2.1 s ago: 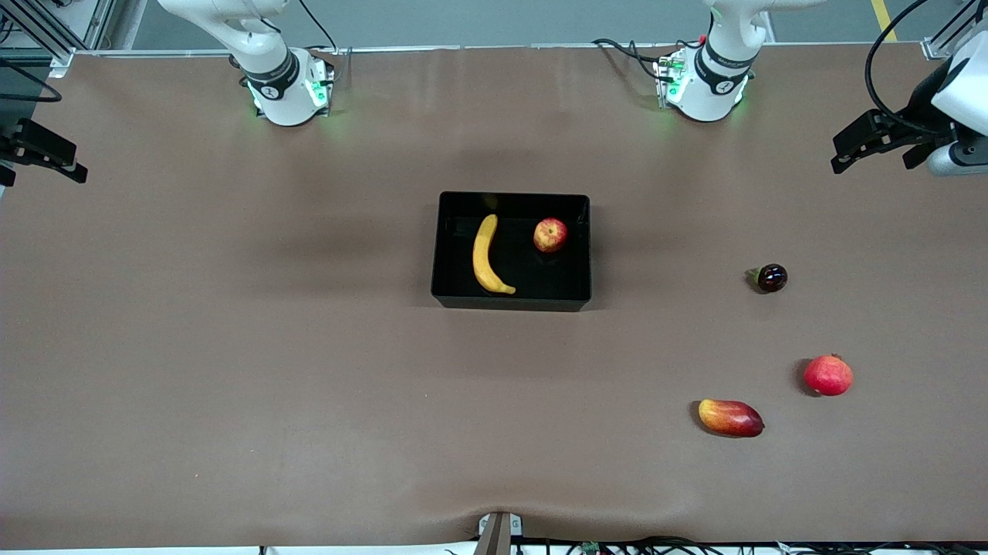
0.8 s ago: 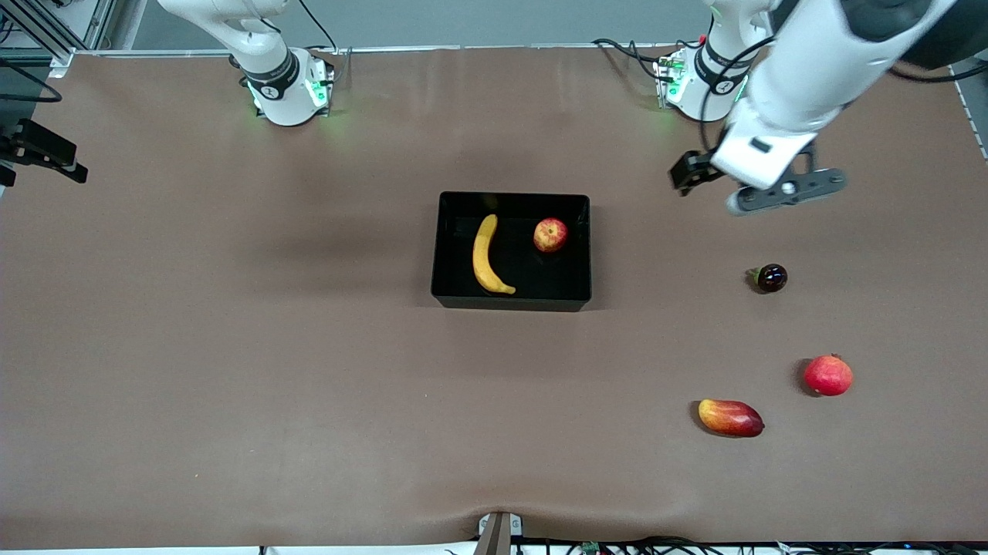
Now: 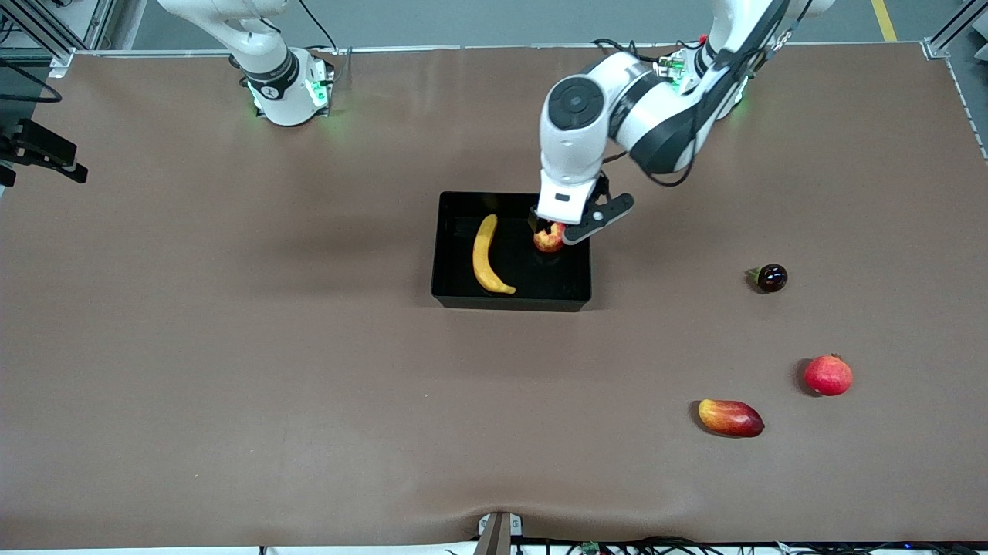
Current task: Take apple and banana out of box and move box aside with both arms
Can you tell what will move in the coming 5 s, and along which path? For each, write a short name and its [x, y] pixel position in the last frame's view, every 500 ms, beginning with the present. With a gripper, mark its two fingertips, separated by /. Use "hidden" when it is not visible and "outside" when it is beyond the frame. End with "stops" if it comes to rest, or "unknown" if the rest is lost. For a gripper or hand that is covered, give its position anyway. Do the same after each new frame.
red-yellow apple: [550, 236] [550, 236] [550, 236] [552, 236] [558, 230] [625, 235] hidden hidden hidden [770, 342] [770, 342]
robot's left gripper: [547, 230]/[586, 207] [532, 242]/[566, 220] [533, 243]/[566, 221] [537, 242]/[563, 225] [536, 251]/[564, 232] [589, 248]/[626, 230] [688, 268]/[728, 251] [732, 314]/[769, 300] [751, 339]/[785, 326] [755, 347]/[787, 336] [749, 355]/[789, 341]

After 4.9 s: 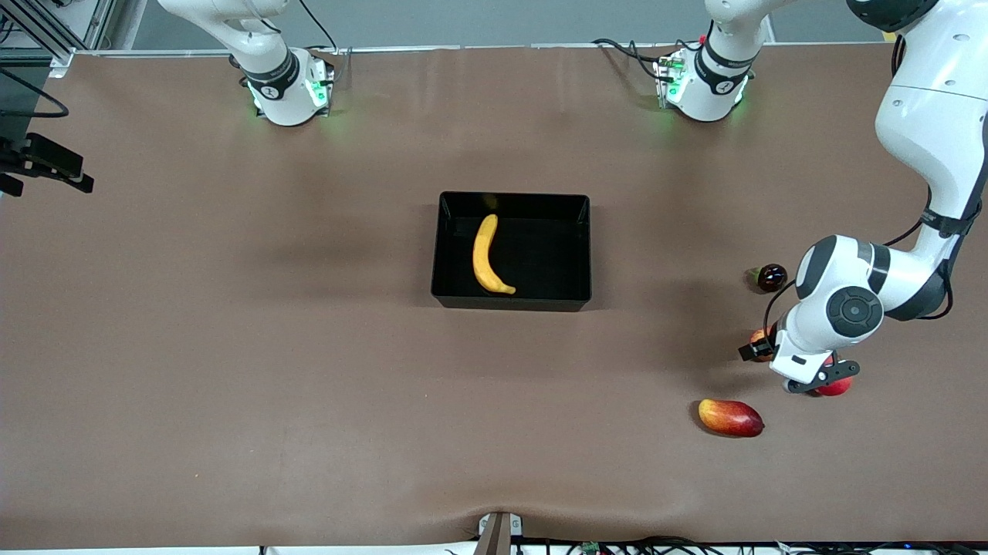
yellow banana: [488, 256] [488, 256] [488, 256] [488, 256] [488, 256] [487, 257] [495, 257] [512, 255] [530, 253] [600, 267] [680, 284]
robot's left gripper: [751, 353]/[791, 339] [718, 340]/[761, 327] [605, 301]/[648, 285] [506, 245]/[547, 233] [481, 259]/[519, 251] [465, 261]/[500, 255] [472, 263]/[487, 261] [478, 265]/[494, 262] [498, 255]/[516, 251] [589, 268]/[609, 266] [668, 282]/[687, 284]
robot's right gripper: [23, 190]/[89, 186] [23, 190]/[89, 186] [23, 190]/[89, 187] [23, 190]/[89, 187] [24, 191]/[89, 188] [24, 191]/[90, 188] [24, 191]/[89, 188] [26, 193]/[91, 190] [71, 216]/[130, 211] [197, 250]/[247, 242] [280, 262]/[326, 259]

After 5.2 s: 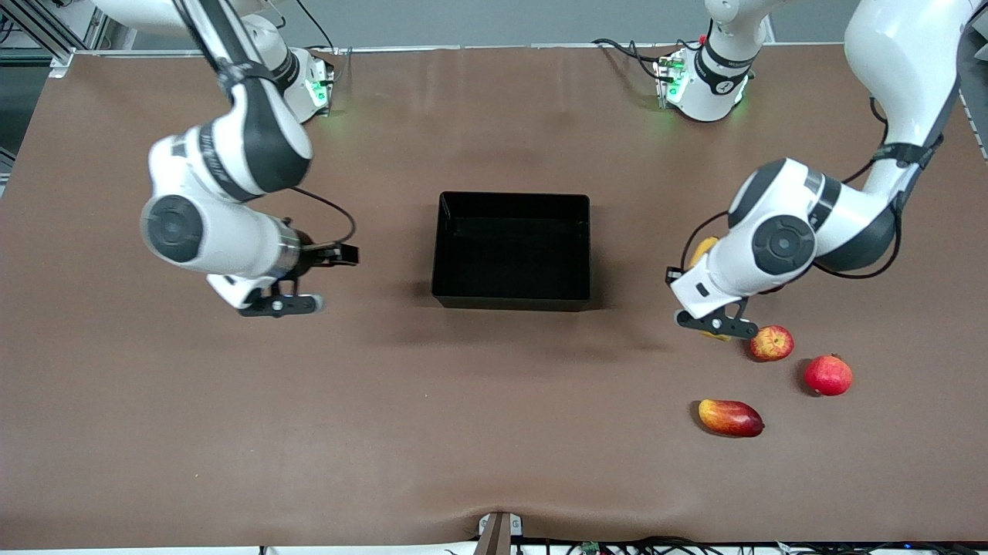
yellow banana: [706, 290] [709, 305] [712, 320] stops
black box: [511, 251] [511, 251] [511, 251] [515, 251] [514, 250] [466, 272] [370, 303] [281, 302] [232, 292] [216, 288] [216, 288]
robot's left gripper: [681, 289]/[699, 292] [686, 304]/[703, 310] [701, 309]/[717, 315] [699, 315]/[714, 321] [689, 319]/[719, 329] [694, 318]/[741, 326] [735, 285]/[794, 280] [786, 258]/[850, 245] [807, 234]/[874, 221] [835, 207]/[905, 197] [833, 183]/[901, 175]
robot's right gripper: [306, 263]/[353, 260] [366, 267]/[409, 263] [421, 254]/[461, 250] [437, 252]/[452, 251] [442, 252]/[444, 252] [389, 264]/[391, 264] [296, 289]/[298, 289] [201, 295]/[203, 295] [146, 292]/[148, 292] [146, 290]/[149, 290] [119, 288]/[143, 287]

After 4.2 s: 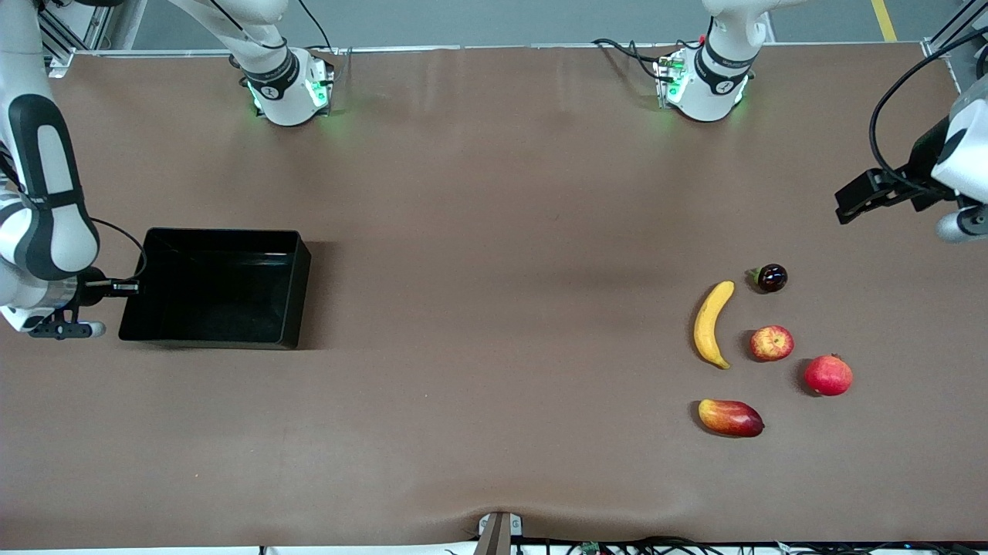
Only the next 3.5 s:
robot's left gripper: [841, 219]/[910, 207] [833, 194]/[902, 187] [831, 182]/[898, 174] [841, 183]/[908, 176] [846, 188]/[914, 182] [843, 193]/[910, 187] stops
robot's right gripper: [144, 290]/[146, 290] [142, 289]/[150, 289] [89, 303]/[128, 299] [58, 339]/[113, 327] [47, 261]/[106, 258] [33, 176]/[99, 176] [36, 165]/[102, 167] [24, 174]/[92, 175]

